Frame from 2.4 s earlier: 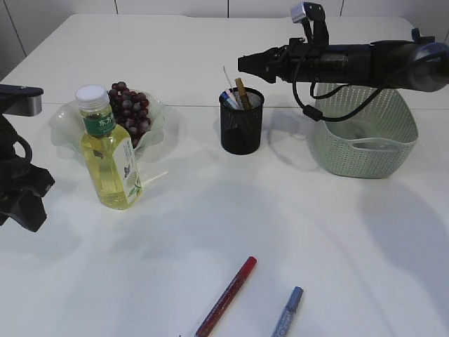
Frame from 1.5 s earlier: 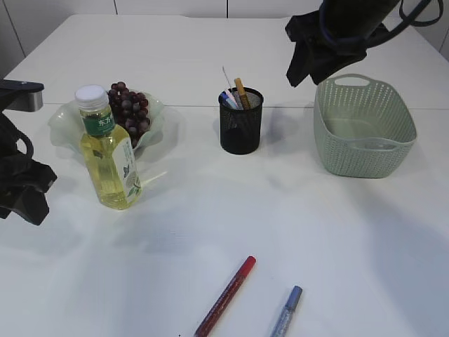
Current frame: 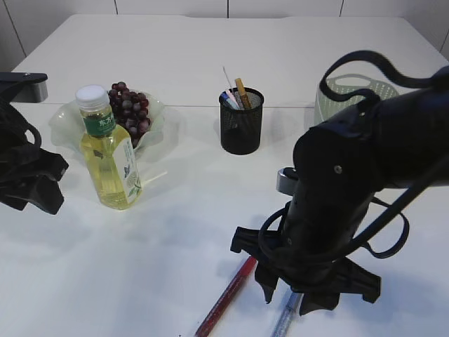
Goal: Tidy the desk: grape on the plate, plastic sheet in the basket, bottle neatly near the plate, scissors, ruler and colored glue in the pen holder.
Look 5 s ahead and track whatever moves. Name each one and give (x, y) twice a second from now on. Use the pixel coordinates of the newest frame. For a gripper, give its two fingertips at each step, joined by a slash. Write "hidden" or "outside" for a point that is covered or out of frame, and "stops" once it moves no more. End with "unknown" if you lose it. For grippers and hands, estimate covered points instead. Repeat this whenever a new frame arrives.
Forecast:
silver glitter glue tube: (282, 328) (282, 328) (282, 328) (279, 328) (271, 323) (242, 228) (262, 167) (273, 111) (261, 66) (251, 60) (247, 73)
robot's right gripper: (271, 299)/(303, 310) (266, 308)/(297, 320) (267, 310)/(297, 321) (272, 316)/(293, 324) (275, 314)/(284, 317) (248, 201)/(255, 205) (256, 152)/(263, 155) (265, 88)/(272, 89) (259, 49)/(264, 49) (239, 39)/(244, 38) (241, 55)/(245, 53)

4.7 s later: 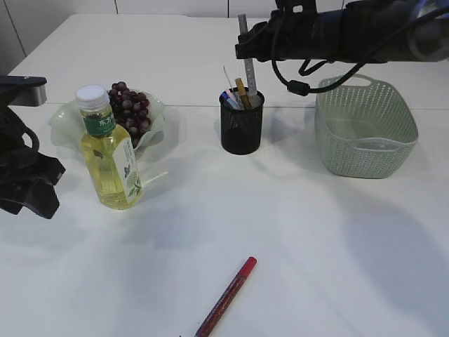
silver glitter glue tube: (248, 60) (246, 80) (252, 109) (253, 114) (253, 114) hidden hidden hidden (253, 114) stops
robot's left gripper: (23, 207)/(51, 210) (22, 207)/(50, 210) (22, 207)/(50, 210) (20, 209)/(48, 212) (20, 210)/(48, 213) (26, 206)/(54, 208) (28, 204)/(56, 206) (30, 203)/(57, 205) (33, 200)/(58, 201) stops
robot's right gripper: (242, 42)/(246, 40) (238, 63)/(243, 60) (231, 63)/(250, 56) outside/(267, 2) (211, 50)/(233, 57) (204, 167)/(234, 168) (221, 229)/(250, 239) (219, 281)/(245, 294) (214, 276)/(239, 289) (215, 285)/(240, 298) (226, 288)/(233, 292)

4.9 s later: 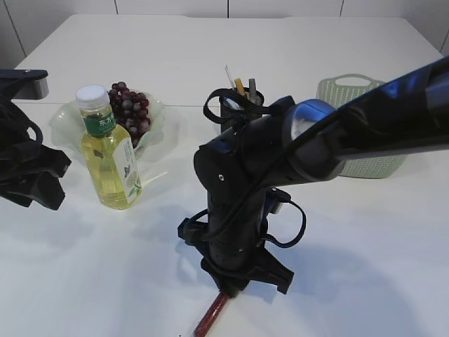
red glitter glue tube: (222, 298) (222, 287) (224, 224) (236, 135) (242, 71) (246, 46) (246, 86) (246, 115) stops
robot's left gripper: (34, 200)/(57, 201) (34, 199)/(58, 200) (34, 199)/(58, 200) (34, 199)/(58, 200) (37, 199)/(60, 200) (37, 199)/(60, 200) (35, 198)/(59, 199) (35, 198)/(58, 199) (31, 203)/(55, 205) (24, 212)/(48, 214) outside
robot's right gripper: (224, 288)/(234, 293) (224, 281)/(229, 283) (227, 209)/(231, 211) (233, 125)/(235, 127) (242, 59)/(244, 60) (240, 36)/(243, 35) (239, 68)/(245, 66) (236, 55)/(254, 54) (262, 72)/(284, 75) (367, 59)/(398, 53) (429, 90)/outside

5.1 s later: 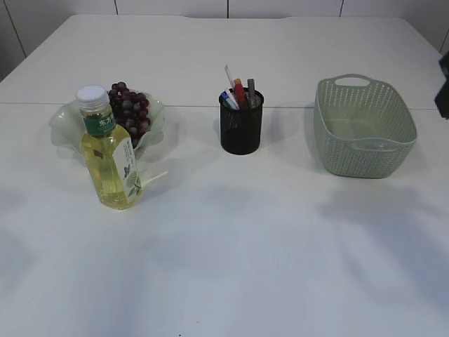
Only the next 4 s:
robot's right gripper: (448, 109)/outside outside outside stops

